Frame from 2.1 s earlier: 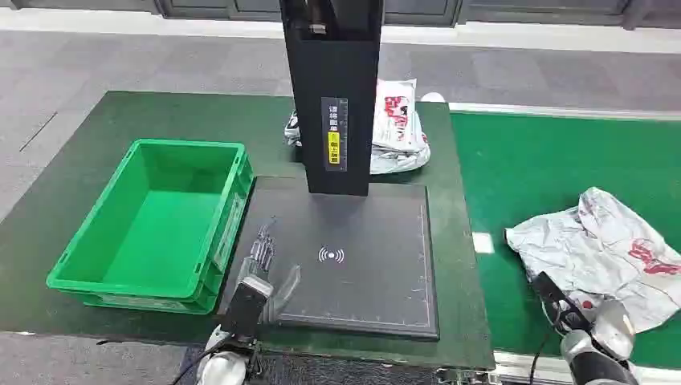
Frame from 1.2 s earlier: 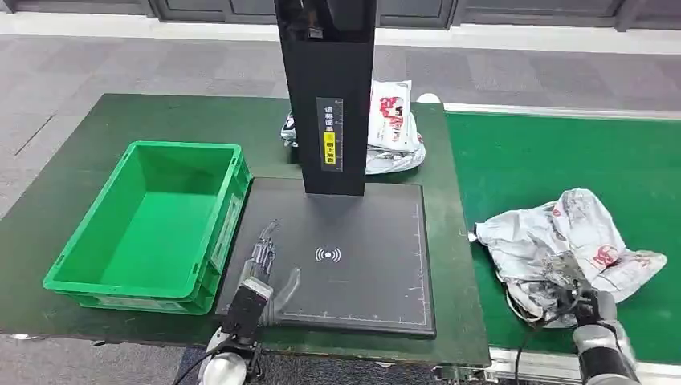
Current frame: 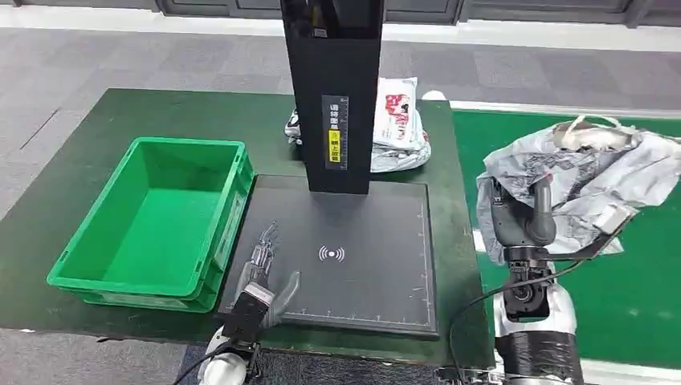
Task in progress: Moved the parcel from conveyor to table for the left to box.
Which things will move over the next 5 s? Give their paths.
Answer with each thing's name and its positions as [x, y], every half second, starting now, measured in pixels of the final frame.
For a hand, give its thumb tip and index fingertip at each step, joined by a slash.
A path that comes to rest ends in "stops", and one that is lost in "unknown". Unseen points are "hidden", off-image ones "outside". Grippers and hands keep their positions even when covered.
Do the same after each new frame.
large grey mailer bag with torn end: [575, 186] [400, 170] [362, 216] [401, 220] [474, 198] [548, 175] [543, 202] [420, 204] [402, 208] [300, 182] [289, 200]
left robot hand: [297, 272]/[276, 222] [294, 266]/[271, 219] [290, 263]/[267, 217] [288, 265]/[264, 220] [285, 268]/[261, 223] [283, 270]/[259, 225] [291, 266]/[268, 220] [302, 263]/[282, 216] [302, 261]/[283, 215] [276, 256]/[250, 215] [268, 256]/[238, 220]
right robot hand: [544, 181]/[504, 179] [371, 187]/[352, 202] [326, 214]/[303, 225] [374, 221]/[354, 220] [472, 211]/[453, 200] [569, 202]/[553, 179] [525, 198]/[505, 181] [436, 191]/[411, 177] [373, 181]/[350, 172] [283, 205]/[249, 217] [262, 225]/[228, 233]

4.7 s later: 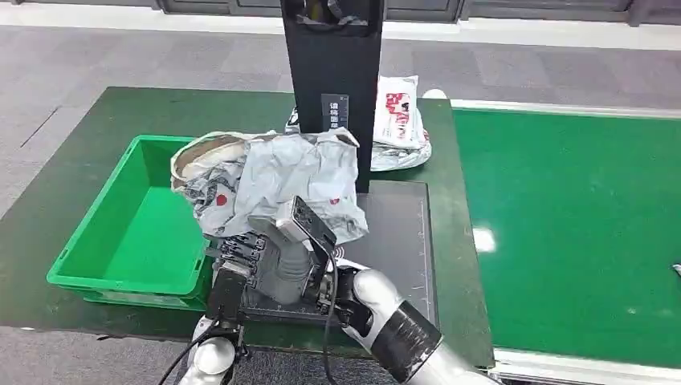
large grey mailer bag with torn end: [275, 189] [299, 207] [313, 216] [314, 218] [315, 219] [315, 220] [315, 220] [315, 220] [306, 222] [292, 224] [278, 221]
grey mailer bag with red and black print: [679, 270] [679, 272] [679, 274] [679, 277] [679, 281] [679, 283] [679, 285] [679, 286] [679, 288] stops
left robot hand: [269, 255]/[239, 216] [267, 256]/[236, 223] [266, 259]/[247, 247] [258, 258]/[229, 230] [251, 256]/[211, 213] [268, 251]/[233, 202] [301, 243]/[280, 195] [334, 236]/[327, 188] [335, 229]/[328, 185] [314, 222]/[298, 186] [293, 213]/[269, 182]
right robot hand: [252, 220]/[219, 236] [269, 229]/[234, 231] [333, 221]/[298, 219] [478, 256]/[454, 224] [622, 291]/[609, 228] [658, 298]/[658, 232] [622, 285]/[635, 237] [586, 273]/[612, 241] [566, 265]/[598, 238] [557, 261]/[588, 232] [552, 260]/[583, 229]

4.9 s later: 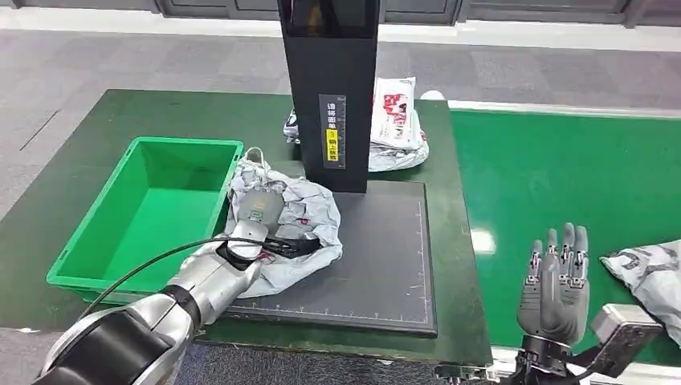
large grey mailer bag with torn end: [280, 227] [272, 197] [232, 166] [90, 143] [88, 165] [146, 192] [170, 204] stops
grey mailer bag with red and black print: [676, 290] [672, 291] [667, 291] [662, 291] [656, 291] [650, 291] [644, 291] [640, 291] [633, 291] [628, 291] [623, 291]
left robot hand: [298, 216]/[275, 186] [274, 199]/[247, 166] [223, 179]/[191, 144] [90, 147]/[50, 115] [92, 147]/[58, 111] [182, 193]/[162, 159] [207, 198]/[188, 163] [188, 178]/[164, 137] [166, 154]/[126, 108] [198, 184]/[155, 133] [238, 219]/[197, 162]
right robot hand: [550, 257]/[581, 227] [561, 269]/[593, 241] [568, 278]/[602, 253] [562, 279]/[597, 252] [568, 277]/[600, 250] [570, 277]/[602, 252] [571, 280]/[603, 255] [572, 286]/[604, 261] [574, 287]/[604, 263] [602, 299]/[630, 279] [632, 311]/[657, 295]

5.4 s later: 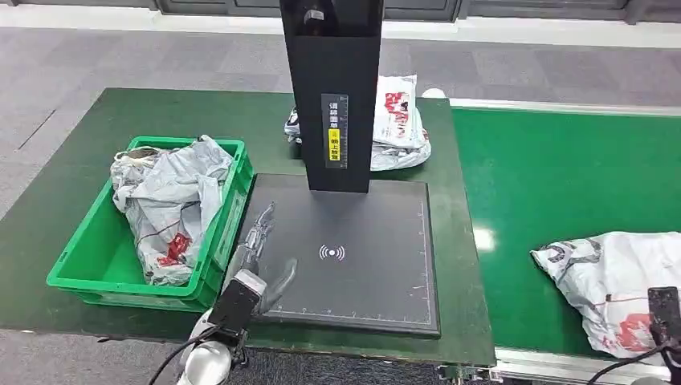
grey mailer bag with red and black print: [619, 291] [613, 291] [591, 277] [583, 264] [568, 234] [537, 211] [457, 180] [382, 168] [335, 223] [325, 234] [330, 240]
green plastic crate: [153, 221] [153, 221] [140, 227] [149, 223] stops
left robot hand: [293, 259]/[273, 203] [314, 258]/[296, 204] [321, 257]/[306, 206] [321, 262]/[306, 209] [321, 266]/[305, 213] [321, 266]/[305, 213] [317, 264]/[299, 212] [310, 262]/[291, 211] [297, 262]/[276, 215] [290, 260]/[266, 215] [276, 258]/[246, 217]
right robot hand: [660, 319]/[679, 303] [628, 331]/[665, 321] [609, 315]/[644, 308] [581, 282]/[605, 278] [573, 232]/[561, 238] [556, 188]/[535, 208] [470, 142]/[447, 171] [389, 117]/[367, 147] [341, 177]/[321, 172] [345, 214]/[319, 205] [381, 268]/[360, 256]

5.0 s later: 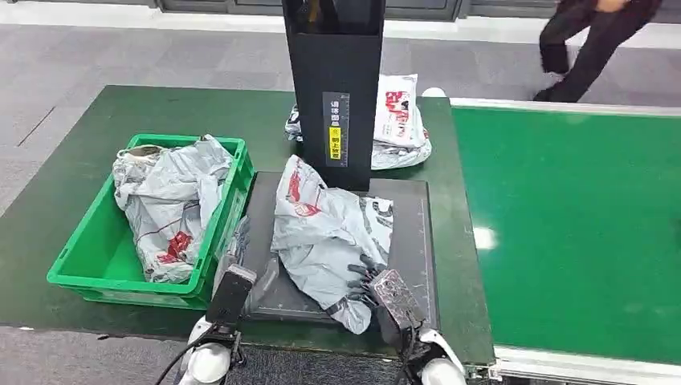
grey mailer bag with red and black print: [330, 240] [330, 244] [333, 244] [361, 233] [362, 255] [339, 240] [269, 202] [200, 195] [147, 135] [130, 106] [138, 126]
white mailer bag with brown mark: hidden [679, 222] [679, 228] [679, 249] [679, 263] [679, 266] [679, 270] [679, 274] [677, 276] [672, 277] [667, 278]
left robot hand: [276, 258]/[246, 217] [283, 267]/[259, 220] [304, 267]/[286, 215] [377, 277]/[392, 233] [384, 282]/[393, 241] [367, 264]/[364, 222] [265, 197]/[236, 168] [178, 170]/[140, 143] [117, 97]/[75, 63] [95, 64]/[57, 28] [112, 90]/[84, 58]
right robot hand: [381, 268]/[360, 256] [603, 282]/[553, 214] [660, 303]/[609, 223] [672, 299]/[621, 217] [675, 298]/[629, 213] [676, 303]/[634, 217] [663, 309]/[638, 236] [636, 296]/[638, 240] [621, 290]/[628, 240] [615, 291]/[622, 238] [616, 295]/[621, 239]

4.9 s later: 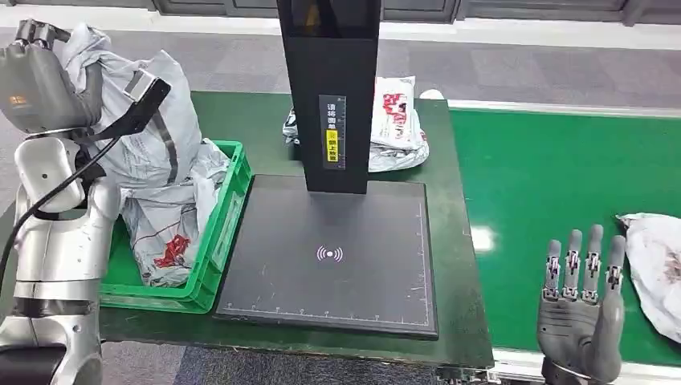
large grey mailer bag with torn end: [170, 208] [168, 215] [162, 222] [155, 224] [153, 223] [156, 218] [156, 218] [156, 218] [159, 218] [162, 217] [165, 217]
grey mailer bag with red and black print: [133, 110] [158, 191] [152, 213] [143, 215] [143, 213] [152, 204] [152, 204] [152, 204] [155, 205] stops
white mailer bag with brown mark: [668, 278] [662, 278] [649, 281] [641, 281] [638, 282] [638, 284] [633, 284] [628, 284] [623, 284] [618, 283] [613, 283]
green plastic crate: [151, 222] [149, 222] [145, 232] [137, 233] [135, 232] [138, 227] [138, 227] [138, 227] [141, 225] [143, 224] [146, 222]
left robot hand: [95, 65]/[64, 32] [179, 189]/[163, 161] [186, 222]/[170, 199] [174, 226]/[157, 201] [168, 208]/[142, 177] [170, 166]/[124, 124] [160, 160]/[111, 116] [160, 160]/[111, 116] [206, 192]/[167, 146] [253, 225]/[224, 176] [299, 257]/[281, 206]
right robot hand: [614, 295]/[619, 237] [625, 298]/[630, 246] [608, 295]/[613, 245] [606, 293]/[611, 244] [608, 297]/[614, 249] [617, 307]/[624, 261] [620, 310]/[627, 263] [621, 311]/[627, 264] [638, 310]/[644, 272] [654, 309]/[662, 279] [670, 308]/[679, 287]

